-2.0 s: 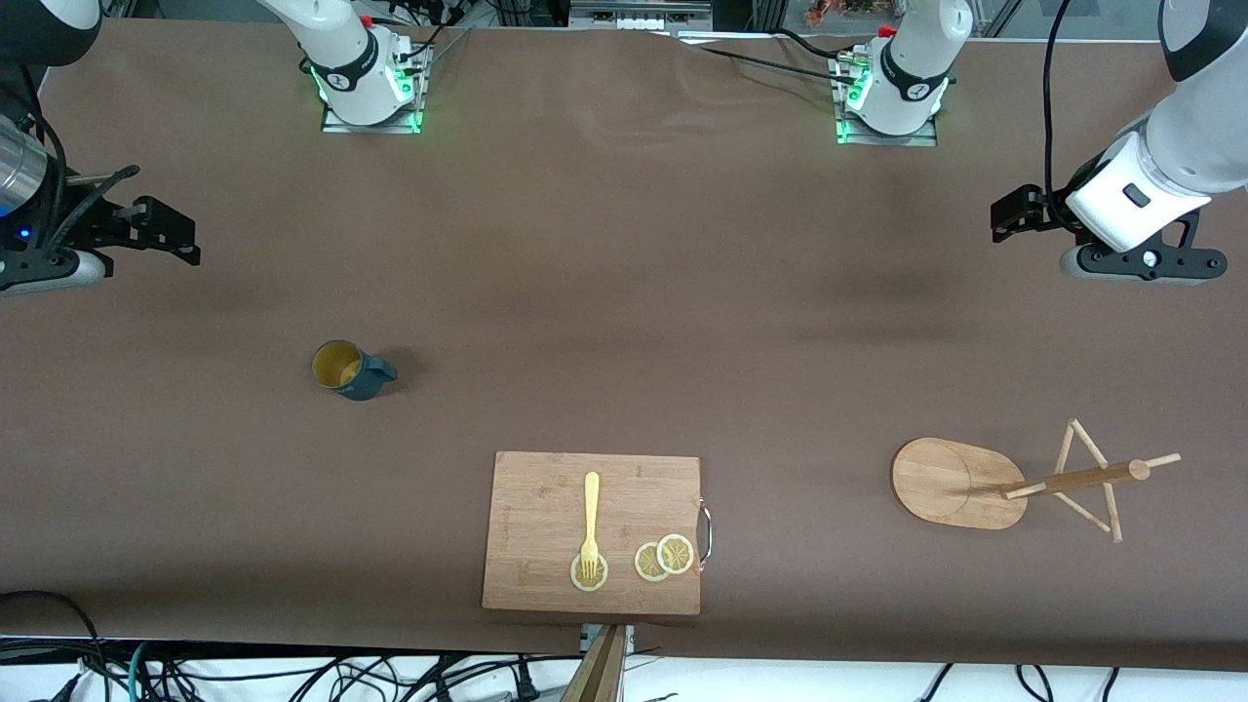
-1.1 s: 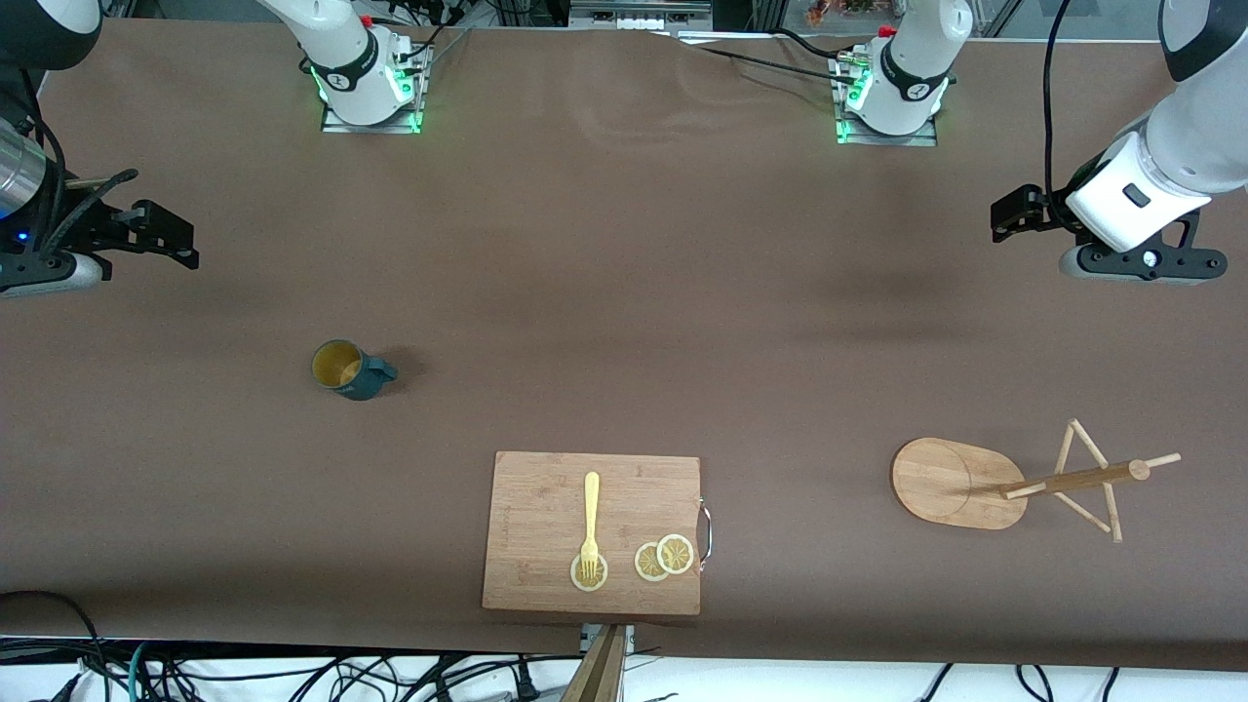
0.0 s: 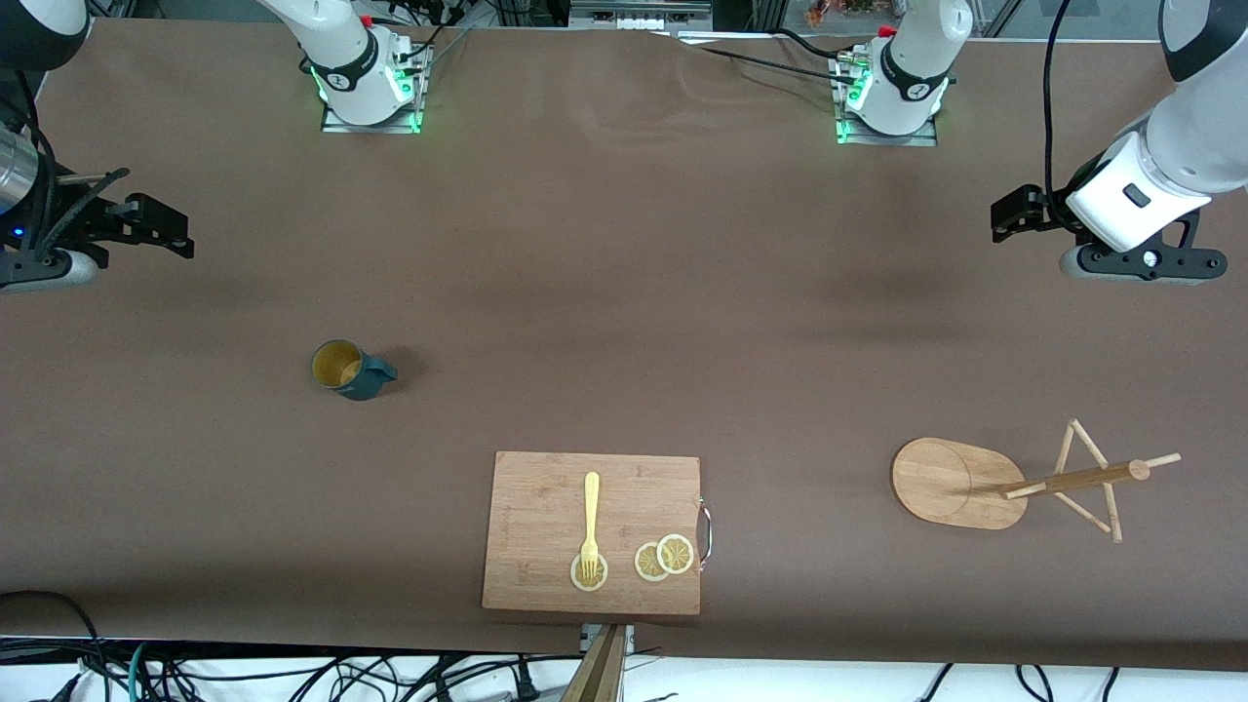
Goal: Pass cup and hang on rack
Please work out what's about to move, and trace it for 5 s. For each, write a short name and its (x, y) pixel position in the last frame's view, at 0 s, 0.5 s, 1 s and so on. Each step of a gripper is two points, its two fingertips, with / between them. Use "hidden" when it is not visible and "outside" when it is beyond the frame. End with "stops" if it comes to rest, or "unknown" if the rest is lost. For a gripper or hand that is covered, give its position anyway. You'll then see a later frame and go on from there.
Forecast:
teal mug with yellow interior: (349, 371) (349, 371) (349, 371) (349, 371) (351, 370) (391, 367) (490, 362) (597, 342) (679, 318) stops
robot's left gripper: (997, 234)/(1073, 239) (997, 234)/(1073, 239) (997, 234)/(1073, 239) (998, 234)/(1074, 239) (999, 234)/(1075, 239) (999, 234)/(1075, 239) (1001, 235)/(1077, 239) (973, 253)/(1044, 259) (960, 266)/(1028, 281) (933, 282)/(986, 318) (883, 303)/(911, 353)
robot's right gripper: (112, 260)/(190, 252) (202, 326)/(265, 318) (250, 369)/(306, 363) (272, 370)/(324, 365) (304, 368)/(332, 365) (334, 371)/(337, 370) (427, 367)/(429, 367) (581, 335)/(583, 335) (653, 309)/(656, 310) (657, 310)/(664, 311) (654, 311)/(667, 312)

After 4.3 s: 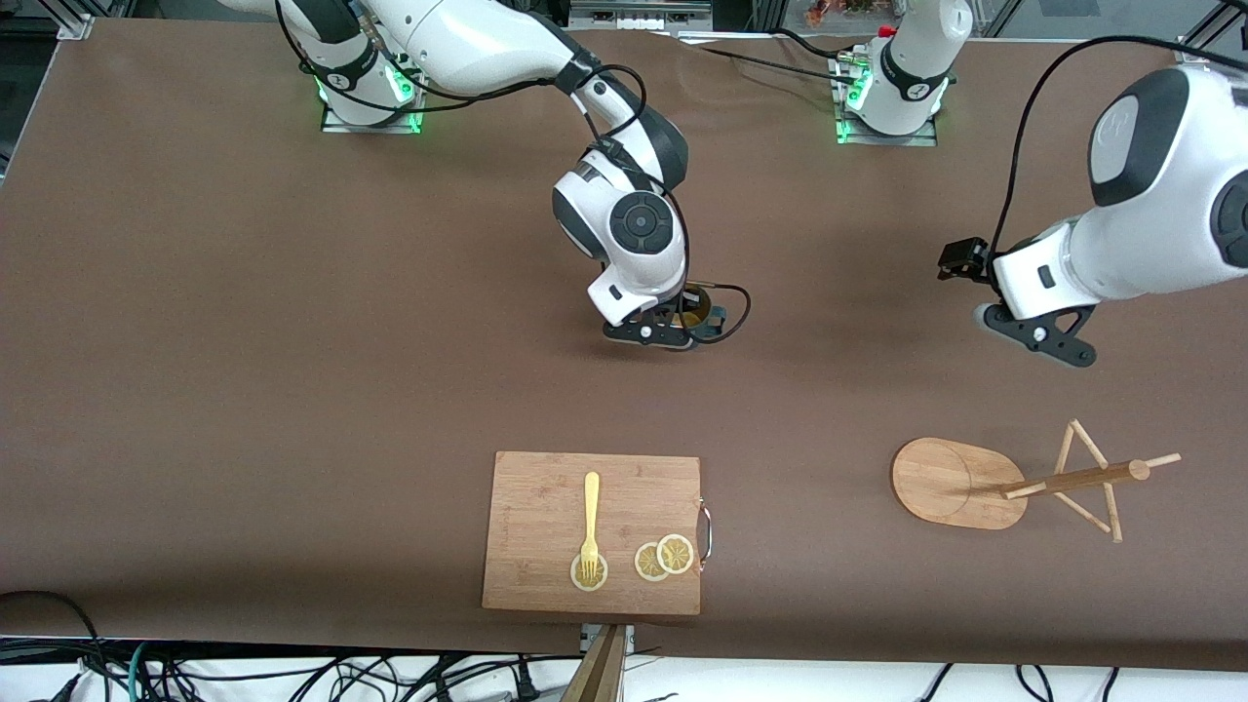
robot's left gripper: (945, 272)/(1006, 298) (907, 294)/(945, 340) (860, 308)/(880, 360) (788, 307)/(808, 361) (763, 299)/(779, 352) (742, 303)/(757, 354) (733, 309)/(749, 357) (725, 312)/(739, 360) (714, 317)/(728, 362) (706, 332)/(711, 349) (709, 339)/(712, 349)
robot's right gripper: (659, 310)/(662, 310) (656, 310)/(664, 311) (631, 311)/(656, 315) (508, 325)/(568, 344) (321, 310)/(386, 328) (190, 222)/(257, 231) (177, 243)/(248, 244) (155, 246)/(229, 248) (145, 253)/(221, 256) (158, 257)/(234, 259) (157, 256)/(233, 259)

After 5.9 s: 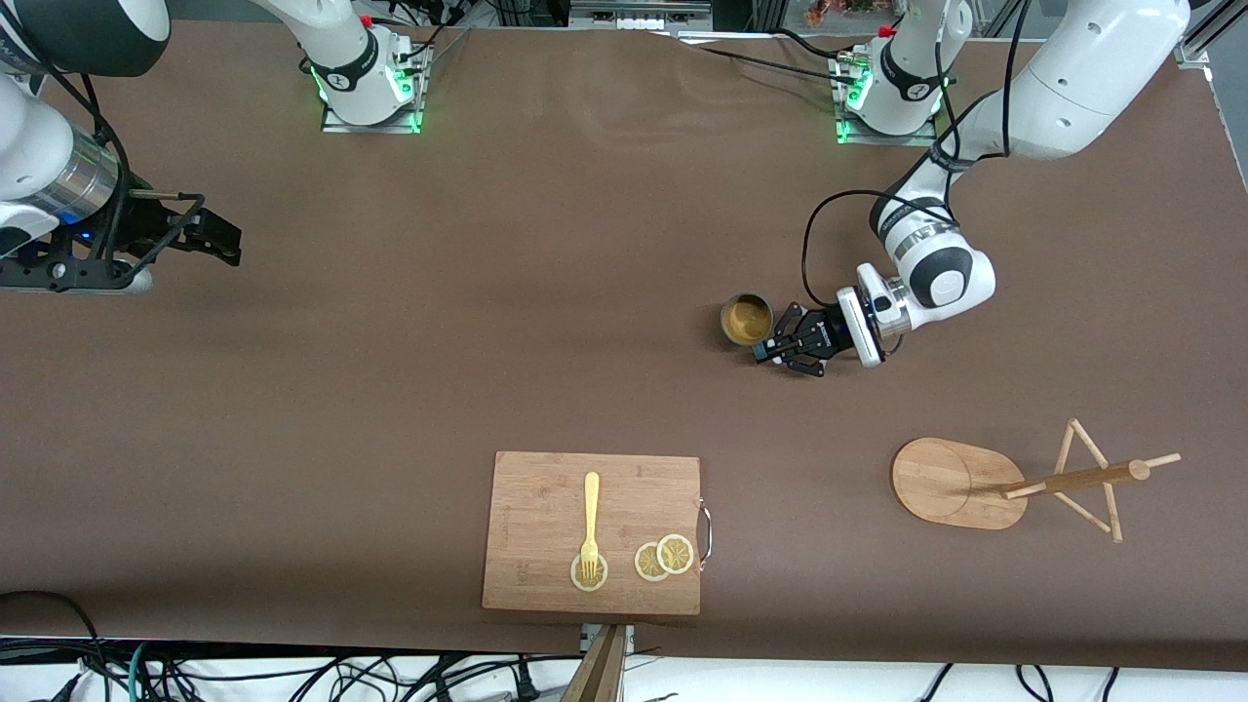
teal mug with yellow interior: (747, 322) (823, 314) (900, 307) (968, 304) (1026, 320) (1070, 370) (1080, 410) (1074, 424) (1070, 427) stops
robot's left gripper: (755, 358)/(756, 361) (794, 362)/(795, 365) (902, 351)/(903, 354) (956, 322)/(956, 324) (1008, 332)/(1008, 332) (1041, 374)/(1039, 374) (1050, 411)/(1049, 410) (1051, 423)/(1049, 422) (1053, 426)/(1046, 420) (1074, 426)/(1056, 409) (1098, 408)/(1077, 388)

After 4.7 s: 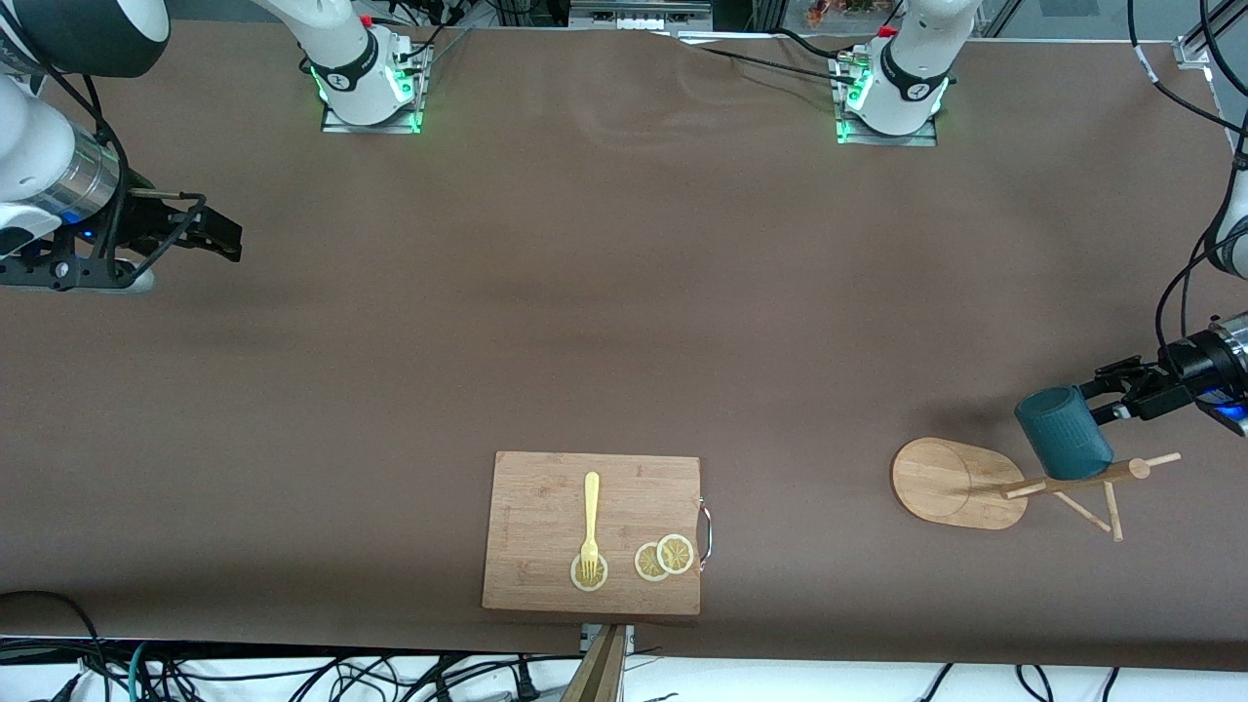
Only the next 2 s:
robot's left gripper: (1091, 418)/(1071, 397) (1106, 403)/(1086, 383) (1128, 374)/(1139, 358) (1100, 346)/(1153, 344) (1055, 302)/(1134, 314)

